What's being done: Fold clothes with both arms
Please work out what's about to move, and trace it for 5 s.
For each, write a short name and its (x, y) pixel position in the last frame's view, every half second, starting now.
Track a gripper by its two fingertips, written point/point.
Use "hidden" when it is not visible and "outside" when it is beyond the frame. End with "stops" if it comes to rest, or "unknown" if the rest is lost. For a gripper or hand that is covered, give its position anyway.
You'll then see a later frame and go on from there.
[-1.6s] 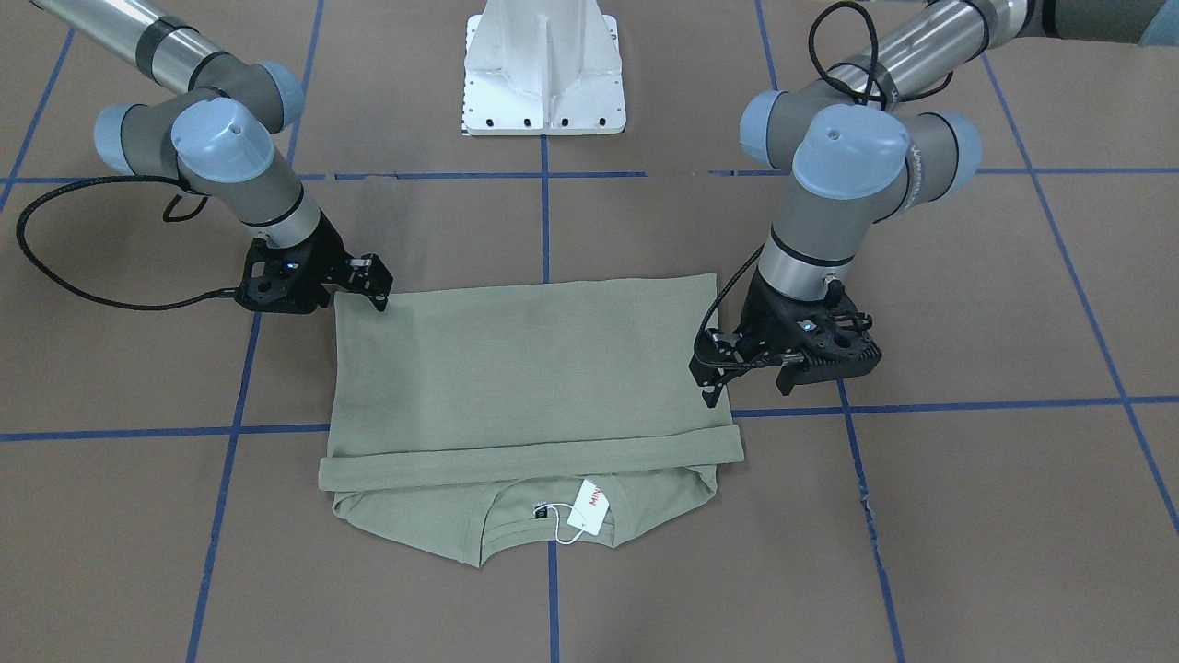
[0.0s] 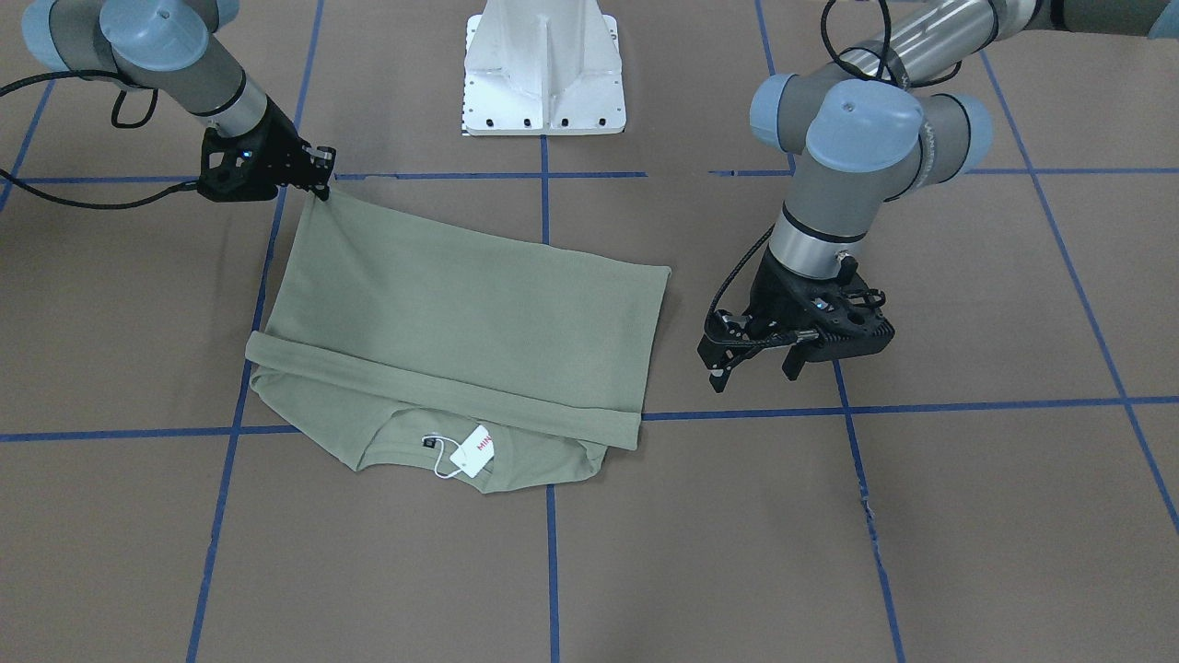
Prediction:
olive green T-shirt: (461, 346) (439, 306) (417, 265) (411, 254) (411, 254) (411, 254) (424, 262) (464, 289) (490, 326) (515, 362) (523, 374)
robot's left gripper: (785, 377)/(718, 387) (787, 368)/(720, 377) (731, 327)/(667, 331) (634, 225)/(579, 229) (618, 211)/(567, 219) (612, 228)/(577, 234) (599, 244)/(597, 244) (650, 311)/(647, 311) (676, 402)/(673, 403) (645, 482)/(642, 482) (647, 506)/(635, 508)
robot's right gripper: (327, 194)/(325, 194) (343, 90)/(341, 90) (358, 83)/(321, 84) (336, 145)/(282, 144) (318, 168)/(265, 166) (317, 174)/(264, 171) (315, 178)/(262, 175) (317, 179)/(264, 177) (324, 186)/(270, 185) (325, 200)/(271, 198) (326, 204)/(272, 201)

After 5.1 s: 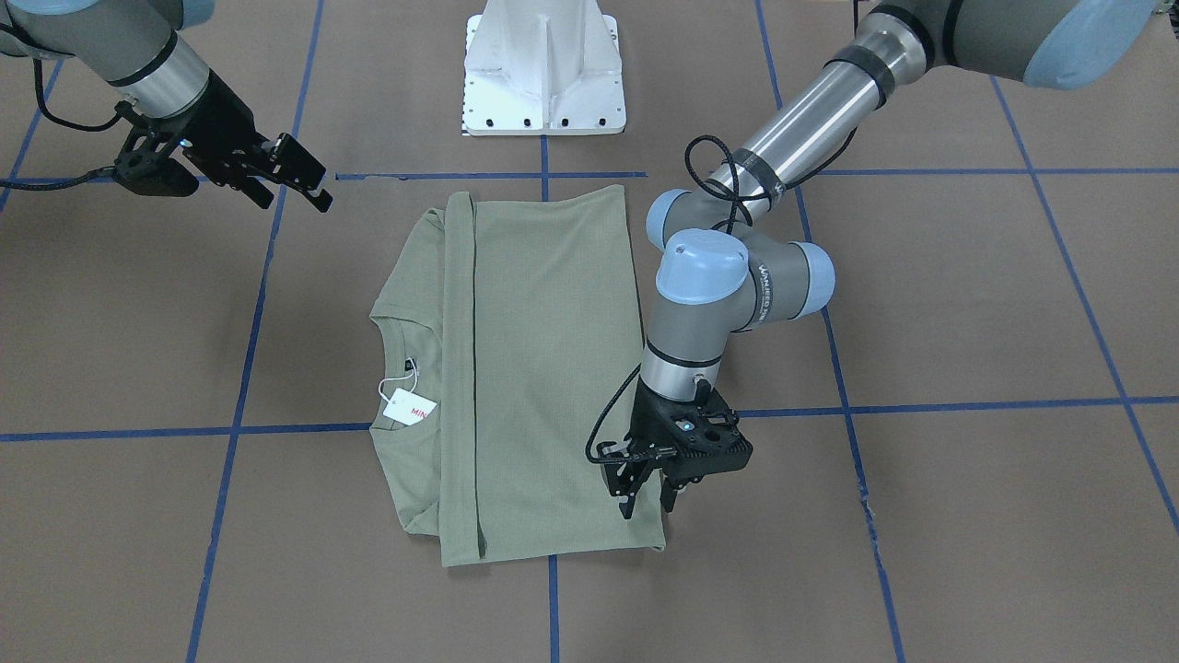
robot's left gripper: (661, 508)/(628, 513) (716, 490)/(647, 496) (768, 382)/(695, 381) (795, 298)/(724, 291) (803, 288)/(733, 282) (801, 287)/(731, 281) (791, 286)/(722, 280) stops
robot's right gripper: (328, 208)/(274, 206) (349, 234)/(292, 233) (405, 257)/(340, 257) (474, 245)/(410, 246) (496, 224)/(436, 227) (487, 225)/(428, 229) (470, 234)/(410, 237) (470, 237)/(410, 241) (476, 239)/(416, 244) (480, 242)/(422, 248) (468, 247)/(409, 251)

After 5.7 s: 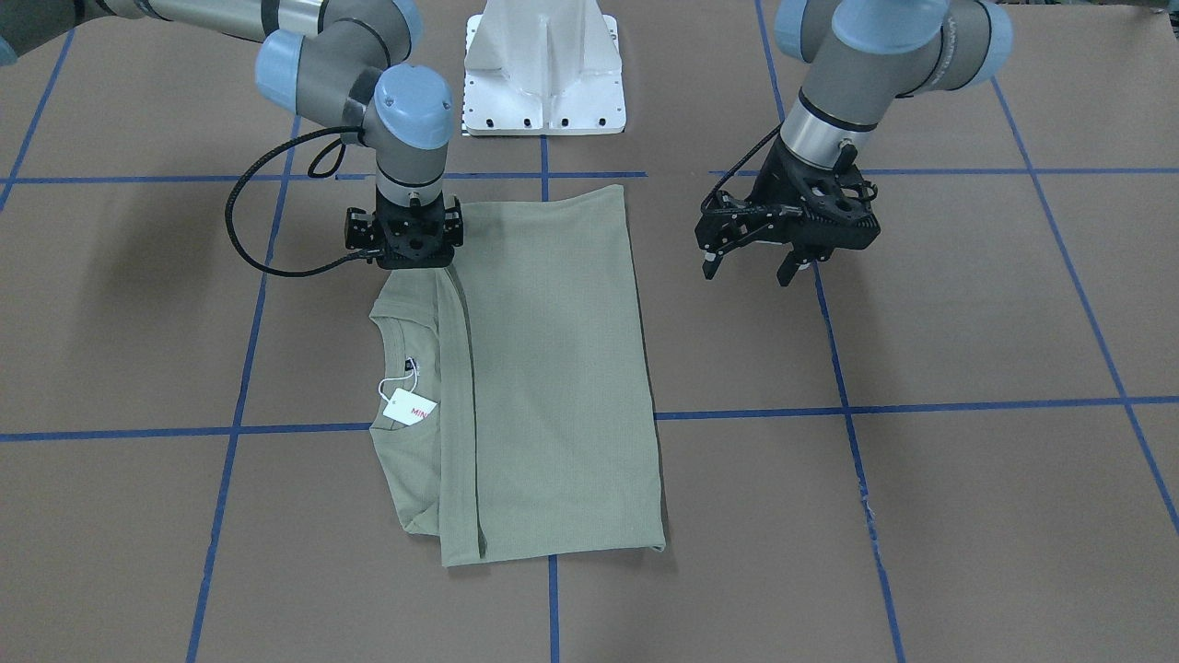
robot's left gripper: (778, 283)/(709, 275) (772, 281)/(704, 273) (770, 278)/(702, 269) (772, 277)/(703, 268) (766, 264)/(696, 251) (761, 258)/(691, 243) (759, 257)/(689, 241) (758, 256)/(687, 241) (760, 257)/(689, 242) stops
robot's right gripper: (433, 257)/(372, 259) (389, 251)/(325, 253) (402, 258)/(337, 261) (457, 283)/(393, 292) (472, 318)/(410, 330) (456, 338)/(392, 352) (440, 351)/(376, 364) (397, 370)/(329, 385) (416, 390)/(345, 406) (461, 432)/(392, 451) (458, 440)/(390, 460)

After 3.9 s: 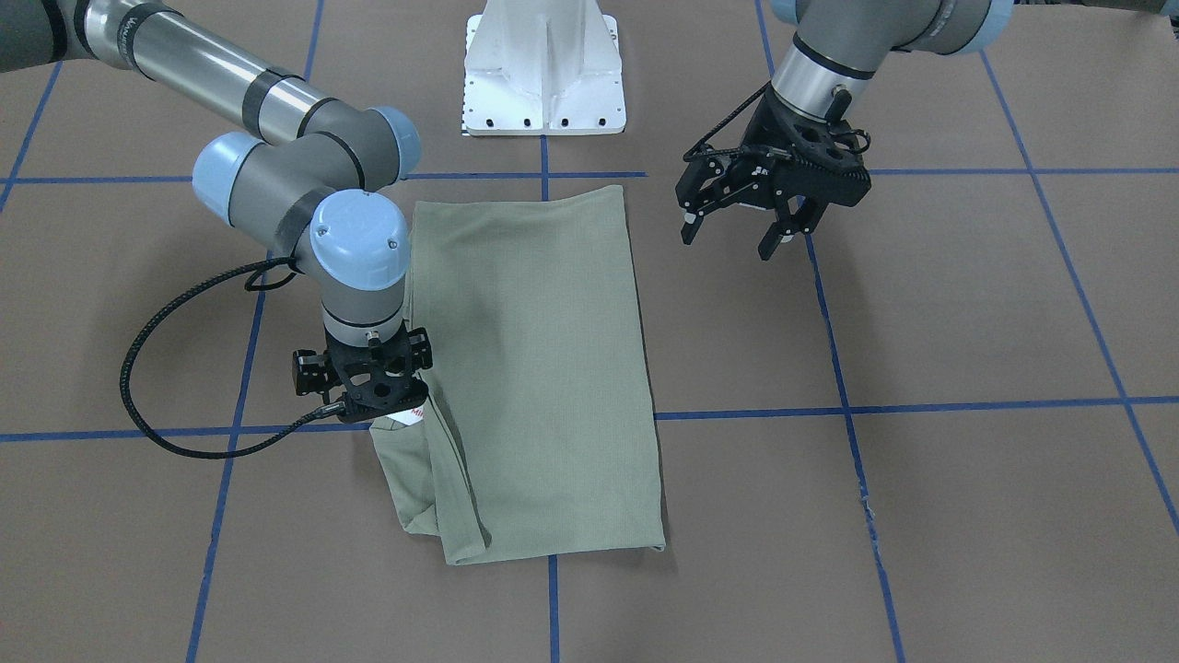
robot's right gripper: (400, 382)/(329, 397) (455, 422)/(385, 441) (459, 440)/(391, 459) (455, 441)/(387, 461) (426, 455)/(357, 476) (392, 467)/(319, 490) (422, 467)/(349, 491) (472, 478)/(402, 503) (453, 512)/(381, 537) (384, 564)/(302, 587) (391, 511)/(311, 537)

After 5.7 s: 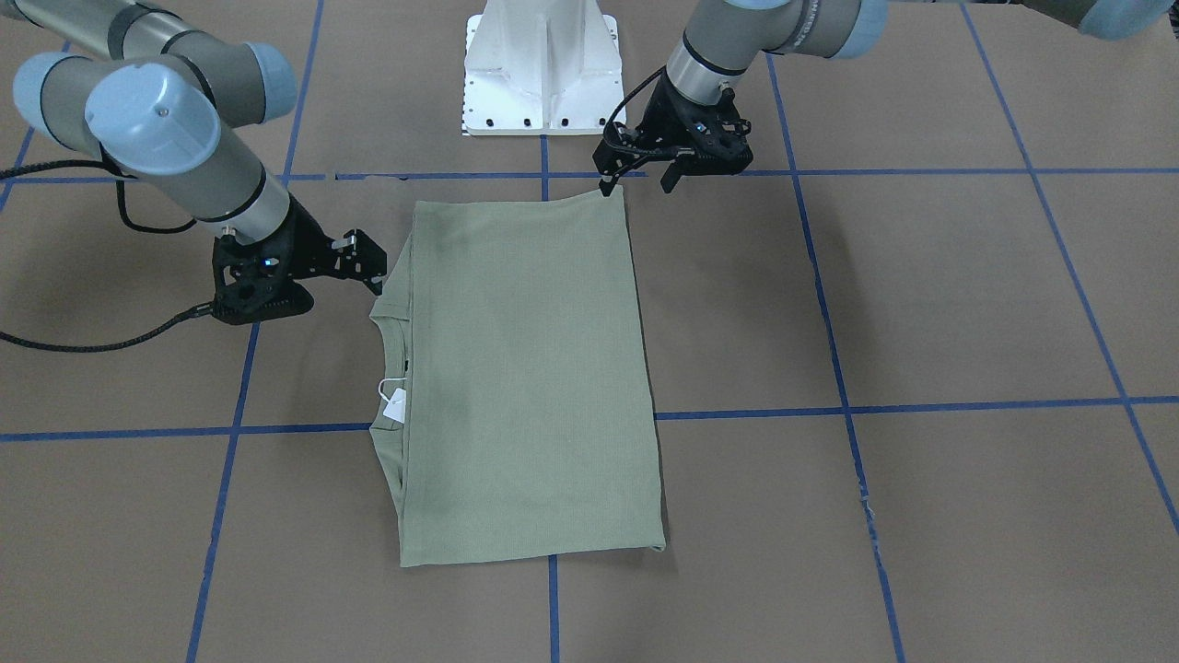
robot's left gripper: (662, 191)/(606, 193) (634, 205)/(585, 216) (632, 211)/(586, 223) (621, 194)/(579, 205) (620, 195)/(584, 205) (626, 198)/(592, 208) (615, 201)/(599, 206) (604, 199)/(602, 199) (599, 187)/(598, 187) stops
robot's right gripper: (377, 292)/(308, 304) (378, 237)/(313, 244) (380, 234)/(315, 239) (382, 233)/(318, 238) (383, 233)/(318, 238) (383, 234)/(318, 238) (382, 234)/(317, 239) (382, 234)/(318, 238) (428, 217)/(370, 209) (464, 200)/(416, 179) (483, 209)/(438, 185)

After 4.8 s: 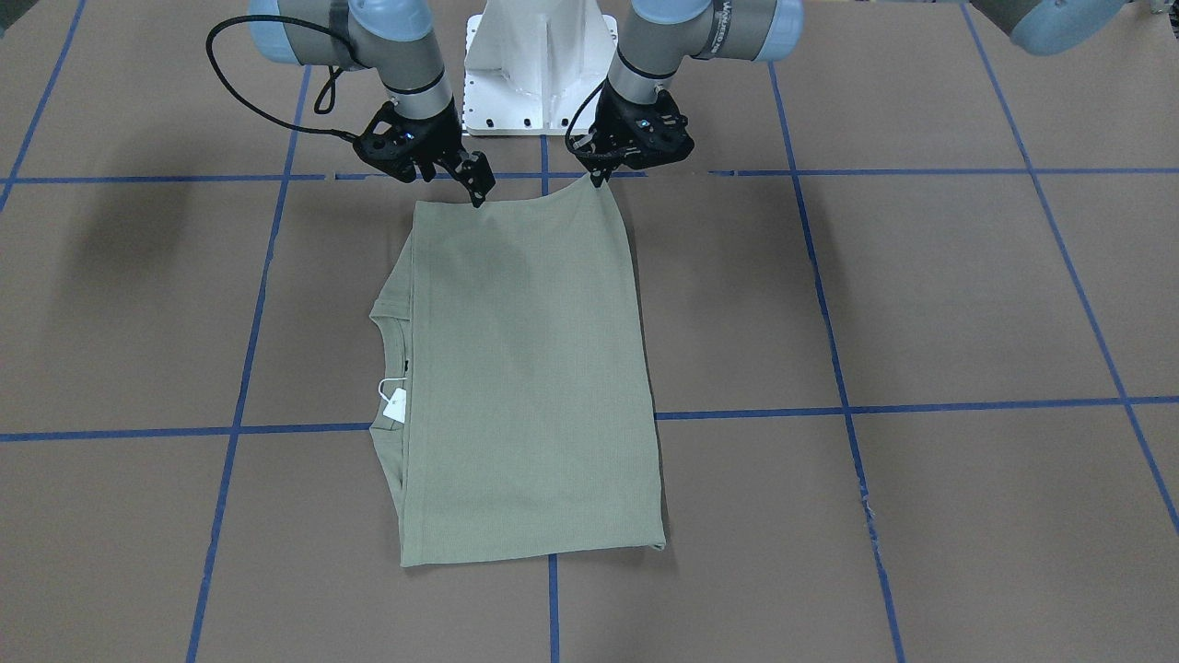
olive green T-shirt: (521, 376) (521, 376) (521, 376) (521, 376) (521, 374) (521, 373) (526, 349) (533, 311) (540, 273) (541, 296) (542, 319)
robot's left gripper: (598, 183)/(596, 184) (598, 183)/(595, 183) (597, 182)/(595, 182) (596, 181)/(594, 182) (596, 181)/(594, 182) (595, 181)/(594, 181) (599, 153)/(597, 153) (599, 94)/(597, 94) (600, 84)/(598, 84) (610, 145)/(608, 146) (622, 243)/(620, 244)
robot's right gripper: (478, 204)/(433, 181) (481, 219)/(437, 194) (475, 230)/(430, 204) (475, 229)/(431, 204) (469, 222)/(451, 212) (469, 216)/(467, 215) (463, 195)/(461, 194) (469, 125)/(467, 124) (469, 137)/(468, 136) (480, 203)/(478, 202) (488, 280)/(486, 279)

